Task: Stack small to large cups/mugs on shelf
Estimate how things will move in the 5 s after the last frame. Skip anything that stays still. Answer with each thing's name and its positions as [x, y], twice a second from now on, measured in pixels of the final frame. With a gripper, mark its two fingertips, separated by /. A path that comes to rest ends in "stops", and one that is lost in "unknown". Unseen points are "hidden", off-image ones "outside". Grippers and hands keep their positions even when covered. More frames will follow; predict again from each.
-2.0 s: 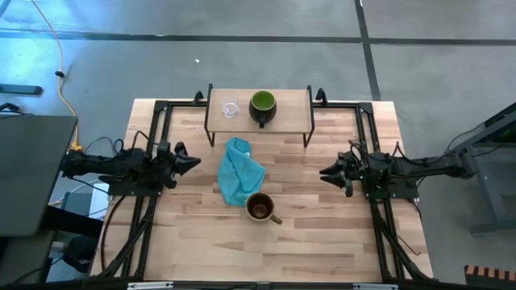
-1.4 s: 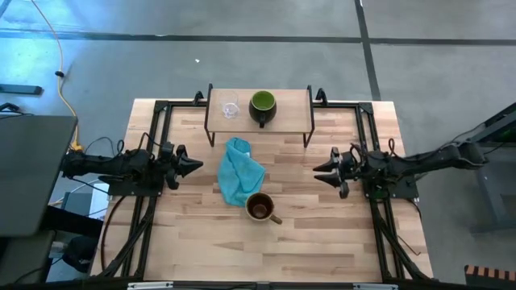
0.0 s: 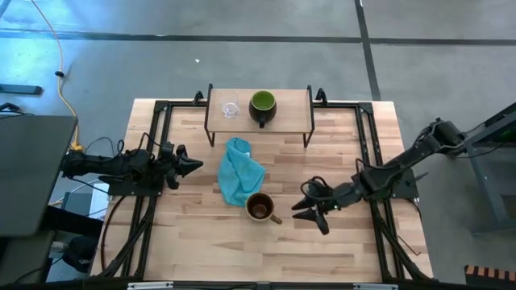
robot's right gripper: [292, 218]/[291, 211] [292, 219]/[293, 213] [278, 225]/[279, 218] [266, 215]/[267, 208] [266, 199]/[268, 194] [262, 199]/[265, 194] [264, 197]/[268, 194] [266, 199]/[270, 196] [265, 198]/[269, 195] [263, 199]/[269, 195] [267, 202]/[272, 198]

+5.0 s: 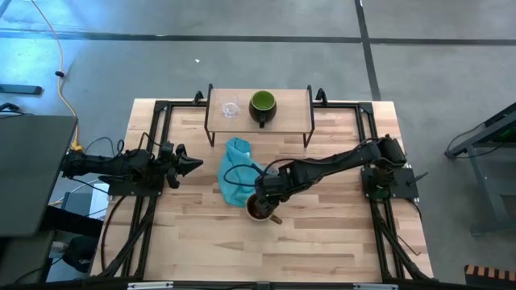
brown ceramic mug: [261, 208] [261, 208] [261, 208] [261, 208] [261, 208] [262, 207] [262, 207] [264, 204] [266, 202] [266, 197] [267, 190]
robot's right gripper: [267, 202]/[272, 198] [265, 199]/[270, 194] [266, 201]/[270, 196] [266, 200]/[270, 195] [263, 201]/[267, 196] [264, 200]/[268, 196] [267, 198]/[267, 198] [269, 194]/[269, 194] [273, 193]/[273, 193] [275, 188]/[275, 188] [280, 182]/[280, 182]

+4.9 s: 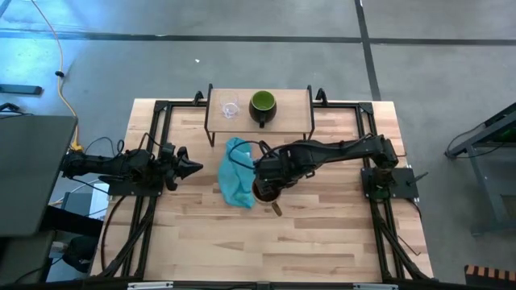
brown ceramic mug: [267, 193] [268, 178] [272, 163] [275, 146] [278, 133] [283, 125] [290, 119] [311, 136] [313, 126] [305, 117] [303, 107]
robot's right gripper: [278, 184]/[278, 184] [282, 171]/[282, 171] [285, 156]/[285, 156] [290, 138]/[290, 138] [292, 128]/[292, 128] [296, 120]/[296, 120] [305, 114]/[305, 114] [326, 131]/[326, 131] [327, 122]/[327, 122] [318, 112]/[318, 112] [317, 102]/[317, 102]

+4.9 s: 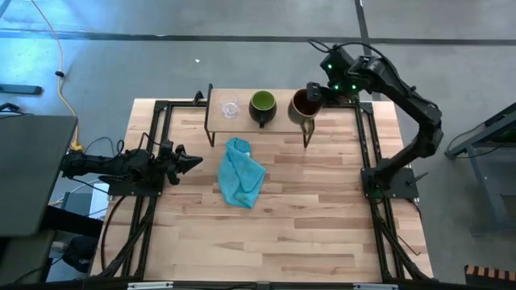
brown ceramic mug: [305, 110] [296, 97] [297, 99] [298, 97] [298, 98] [299, 100] [298, 103] stops
robot's right gripper: [317, 105]/[317, 105] [309, 93]/[309, 93] [310, 93]/[310, 93] [311, 92]/[311, 92] [311, 97]/[311, 97] [312, 96]/[312, 96] [307, 98]/[307, 98] stops

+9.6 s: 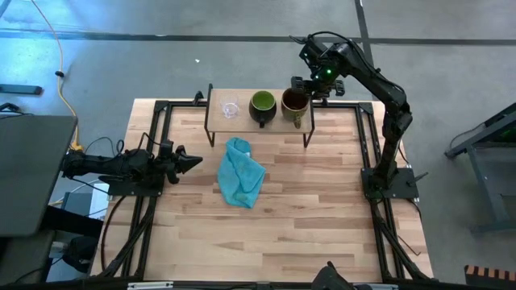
robot's left gripper: [202, 159]/[202, 159] [202, 159]/[202, 159] [202, 158]/[202, 158] [202, 157]/[202, 157] [199, 152]/[199, 152] stops
robot's right gripper: [304, 100]/[309, 100] [304, 100]/[309, 100] [311, 94]/[316, 96] [335, 85]/[340, 86] [373, 78]/[378, 78] [398, 73]/[403, 70] [413, 73]/[419, 67] [468, 80]/[476, 81] [469, 96]/[475, 93] [428, 121]/[431, 114] [378, 113]/[381, 108]

